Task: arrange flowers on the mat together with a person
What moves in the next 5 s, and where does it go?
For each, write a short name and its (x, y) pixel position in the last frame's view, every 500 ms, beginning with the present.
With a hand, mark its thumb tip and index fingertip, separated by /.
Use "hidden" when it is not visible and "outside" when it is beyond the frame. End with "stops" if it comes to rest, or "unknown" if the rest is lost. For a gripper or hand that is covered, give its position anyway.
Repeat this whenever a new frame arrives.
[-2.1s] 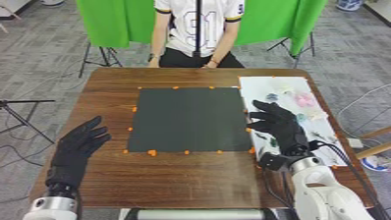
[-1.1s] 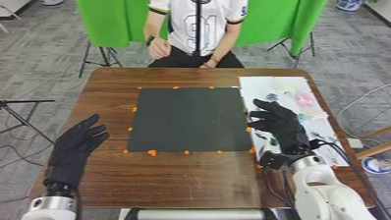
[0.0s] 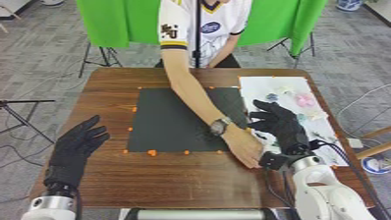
green leafy stem: (272, 143) (163, 123) (156, 133) stops
right robot hand: (248, 125)/(254, 101) (248, 125)/(254, 101) (248, 125)/(254, 101) (248, 125)/(254, 101) (248, 125)/(254, 101) (273, 132)/(281, 115) (298, 139)/(309, 128) (323, 146)/(337, 141) (324, 153)/(332, 148) (325, 148)/(333, 141) (324, 148)/(332, 142)
human hand on the left: (264, 153)/(265, 159) (158, 116)/(164, 114) (150, 134)/(156, 134) (153, 111)/(152, 115) (155, 87)/(147, 95) (156, 81)/(149, 88) (157, 76)/(152, 81) (158, 70)/(154, 73) stops

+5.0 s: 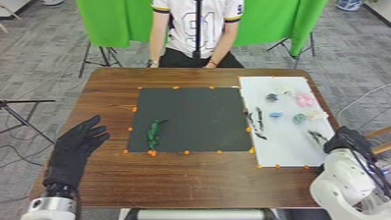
three-branched sprig: (320, 139) (262, 128) (205, 116) (185, 128) (184, 133) (185, 133) stops
left robot hand: (109, 135)/(100, 116) (110, 135)/(101, 116) (112, 135)/(102, 116) (116, 132)/(107, 112) (119, 130)/(111, 110) (120, 130)/(112, 110) (119, 130)/(111, 111) (113, 132)/(104, 113) (100, 128)/(87, 106) (91, 125)/(74, 100) (93, 128)/(76, 104)
right robot hand: (324, 148)/(332, 142) (270, 134)/(276, 127) (215, 119)/(219, 112) (192, 131)/(193, 122) (186, 136)/(185, 127) (184, 137)/(184, 126) (179, 132)/(180, 117) (189, 107)/(192, 87) (236, 96)/(231, 72) (265, 101)/(270, 75) (269, 106)/(277, 81)
human hand on the left: (158, 70)/(154, 73) (158, 70)/(154, 73) (158, 70)/(154, 73) (158, 70)/(154, 73) (158, 70)/(154, 73) (158, 70)/(154, 73) (158, 70)/(154, 73) (158, 70)/(154, 73) (159, 69)/(155, 73) (175, 76)/(172, 79) (212, 95)/(213, 97)

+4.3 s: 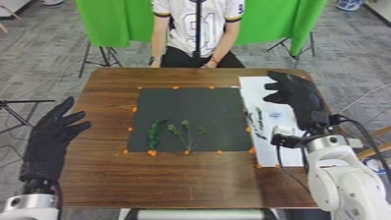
dark forked stem: (257, 123) (257, 123) (257, 124) (250, 126) (232, 130) (219, 134) stops
light blue flower: (276, 115) (276, 115) (276, 115) (276, 115) hidden hidden hidden (276, 115) (276, 115) (259, 111) (232, 104)
left robot hand: (90, 124)/(73, 98) (93, 127)/(75, 103) (95, 130)/(78, 107) (96, 131)/(80, 109) (98, 132)/(82, 110) (99, 132)/(84, 110) (101, 132)/(86, 110) (102, 133)/(87, 111) (102, 133)/(88, 112) (102, 129)/(88, 108) (101, 123)/(87, 100)
right robot hand: (264, 99)/(268, 73) (267, 104)/(274, 79) (271, 109)/(281, 84) (272, 113)/(284, 87) (270, 113)/(281, 88) (269, 113)/(279, 88) (274, 116)/(281, 88) (278, 117)/(281, 90) (272, 117)/(277, 99) (255, 113)/(260, 100) (230, 106)/(233, 96)
human hand on the left: (160, 68)/(156, 72) (197, 88)/(196, 90) (234, 107)/(237, 108) (249, 121)/(255, 121) (232, 124)/(238, 125) (212, 121)/(217, 123) (184, 91)/(184, 94) (161, 67)/(157, 72) stops

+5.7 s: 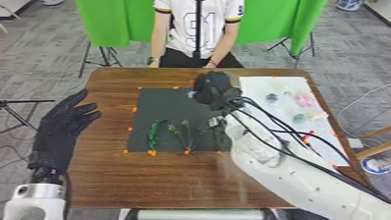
light blue flower: (192, 95) (154, 115) (133, 129) (137, 131) (142, 133) stops
left robot hand: (101, 114)/(86, 90) (108, 96)/(91, 70) (113, 87)/(96, 60) (116, 91)/(100, 65) (115, 97)/(100, 71) (102, 106)/(86, 81) (92, 119)/(75, 94) (82, 131)/(64, 108) (89, 131)/(73, 108) (92, 132)/(76, 109) (94, 133)/(78, 110)
right robot hand: (195, 97)/(195, 90) (155, 115)/(152, 107) (133, 126)/(128, 118) (138, 129)/(132, 120) (139, 127)/(135, 117) (131, 108)/(134, 90) (186, 109)/(188, 86) (241, 109)/(243, 83) (238, 112)/(241, 86) stops
human hand on the left: (159, 68)/(155, 73) (159, 68)/(155, 73) (159, 68)/(155, 73) (159, 68)/(155, 73) (159, 68)/(155, 73) (159, 68)/(155, 73) (159, 68)/(155, 72) (159, 68)/(155, 72) (197, 53)/(196, 59) (273, 103)/(280, 102) (243, 109)/(250, 109)

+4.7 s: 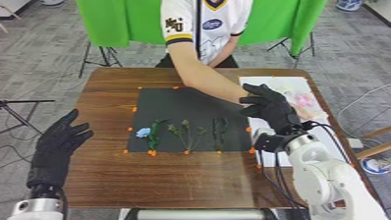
cream white flower: (316, 115) (316, 115) (316, 115) (316, 115) (316, 115) hidden (316, 115) (316, 115) (300, 110) (259, 95) (218, 80)
left robot hand: (93, 133)/(77, 110) (94, 133)/(79, 110) (96, 132)/(80, 109) (96, 132)/(80, 108) (96, 130)/(80, 107) (96, 129)/(81, 106) (97, 128)/(81, 104) (96, 127)/(80, 103) stops
right robot hand: (240, 112)/(243, 86) (240, 113)/(243, 87) (239, 113)/(243, 88) (240, 113)/(243, 88) (255, 110)/(257, 85) (287, 102)/(293, 84) (306, 102)/(318, 94) (311, 114)/(319, 105) (296, 109)/(301, 101) (256, 94)/(260, 85) (216, 78)/(219, 70)
human hand on the left: (292, 114)/(300, 114) (210, 105)/(217, 106) (160, 99)/(161, 102) (162, 85)/(154, 90) (165, 66)/(159, 71) (162, 67)/(158, 72) stops
human hand on the right: (202, 70)/(202, 74) (201, 69)/(201, 74) (200, 69)/(201, 73) (196, 68)/(198, 72) (194, 66)/(197, 71) (209, 39)/(212, 42) (225, 0)/(229, 0) outside outside outside (202, 67)/(202, 71)

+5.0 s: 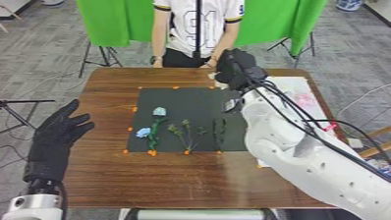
cream white flower: (218, 80) (194, 101) (170, 121) hidden hidden (172, 123) stops
dark blue-grey flower: hidden hidden (272, 98) (272, 98) (272, 98) (272, 98) hidden hidden hidden hidden (229, 103)
left robot hand: (94, 125)/(78, 101) (98, 121)/(82, 97) (102, 117)/(86, 92) (103, 118)/(88, 93) (104, 117)/(90, 93) (101, 120)/(85, 95) (94, 122)/(77, 98) (88, 126)/(70, 102) (87, 128)/(69, 104) (90, 127)/(73, 103) (92, 127)/(75, 103)
right robot hand: (216, 78)/(219, 70) (192, 100)/(191, 90) (169, 121)/(163, 109) (169, 120)/(162, 106) (169, 119)/(161, 106) (166, 113)/(161, 98) (192, 97)/(184, 84) (243, 98)/(240, 78) (261, 108)/(264, 80) (260, 109)/(262, 82) (257, 112)/(260, 86)
human hand on the left: (162, 68)/(158, 73) (162, 68)/(158, 73) (162, 68)/(158, 73) (162, 68)/(158, 73) (162, 68)/(158, 73) (162, 68)/(158, 73) (162, 68)/(158, 73) (164, 67)/(159, 72) (211, 75)/(213, 75) (266, 97)/(274, 95) (226, 101)/(233, 101)

